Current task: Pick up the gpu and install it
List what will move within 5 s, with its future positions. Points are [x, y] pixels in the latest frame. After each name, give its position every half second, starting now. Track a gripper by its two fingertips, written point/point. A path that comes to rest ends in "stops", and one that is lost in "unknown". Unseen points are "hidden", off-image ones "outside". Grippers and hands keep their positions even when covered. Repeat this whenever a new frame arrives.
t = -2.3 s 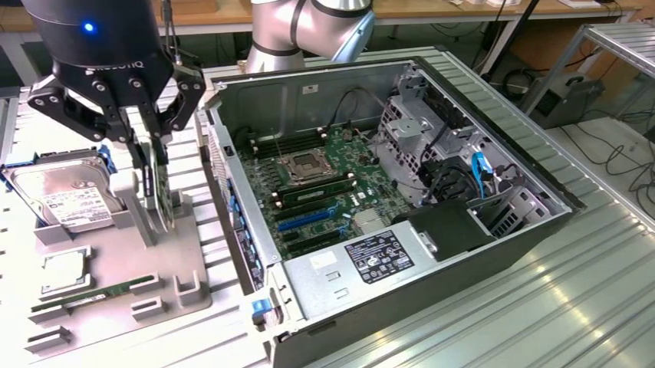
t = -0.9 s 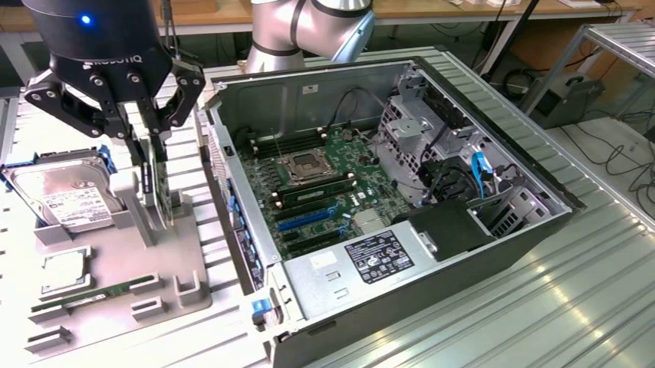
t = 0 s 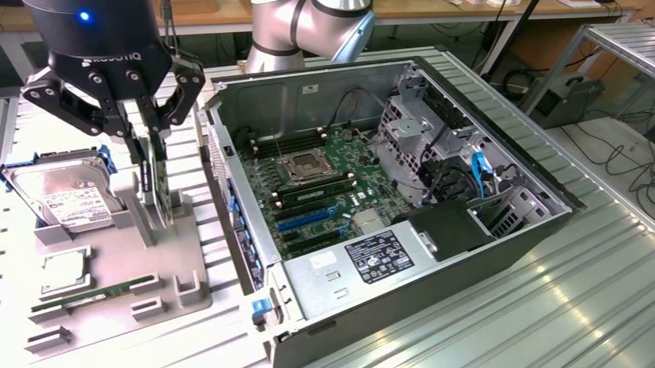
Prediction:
graphics card: [156, 179] [155, 177] [154, 176] [154, 175] [153, 174] [153, 173] [152, 172] [152, 171] [151, 169] [149, 164] [171, 159]
gripper: [160, 156]/[143, 159] [160, 155]/[142, 158] [159, 154]/[142, 156] [159, 152]/[142, 155] [159, 151]/[141, 154] [158, 151]/[141, 153] [158, 149]/[140, 152] [157, 148]/[140, 150] [157, 146]/[139, 148] [154, 138]/[136, 140] [170, 135]/[153, 137]

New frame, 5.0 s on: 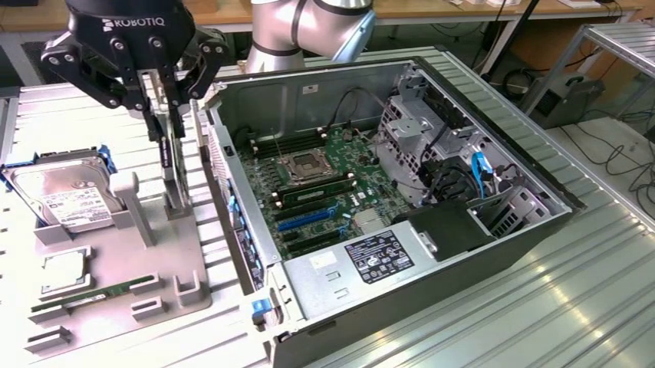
graphics card: [171, 159] [195, 154] [206, 152] [209, 151] [212, 150] [216, 149] [220, 148] [223, 147] [227, 146] [230, 145] [233, 144]
gripper: [170, 135]/[153, 137] [207, 128]/[191, 131] [211, 128]/[195, 130] [214, 127]/[197, 130] [216, 127]/[200, 129] [220, 126]/[204, 128] [225, 125]/[209, 128] [228, 125]/[212, 127] [231, 124]/[215, 127] [234, 124]/[218, 126] [236, 123]/[221, 126]

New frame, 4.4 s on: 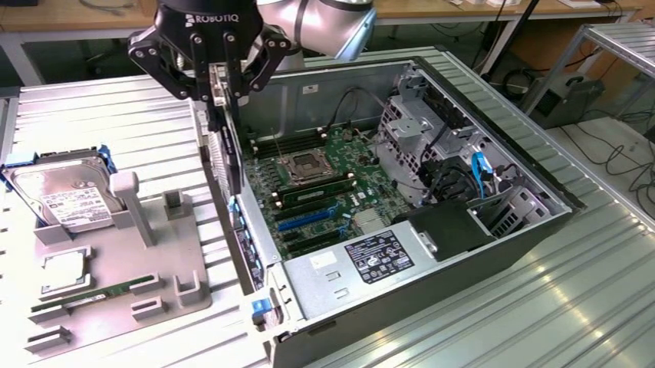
graphics card: [229, 145] [232, 144] [235, 143] [238, 143] [241, 142] [243, 141] [246, 141] [249, 140] [252, 139] [255, 139] [257, 138]
gripper: [233, 124]/[217, 126] [236, 124]/[220, 126] [238, 123]/[223, 125] [241, 123]/[226, 125] [244, 122]/[229, 124] [246, 122]/[231, 124] [249, 121]/[234, 124] [251, 121]/[236, 123] [254, 120]/[239, 123] [257, 120]/[242, 122] [260, 120]/[245, 122]

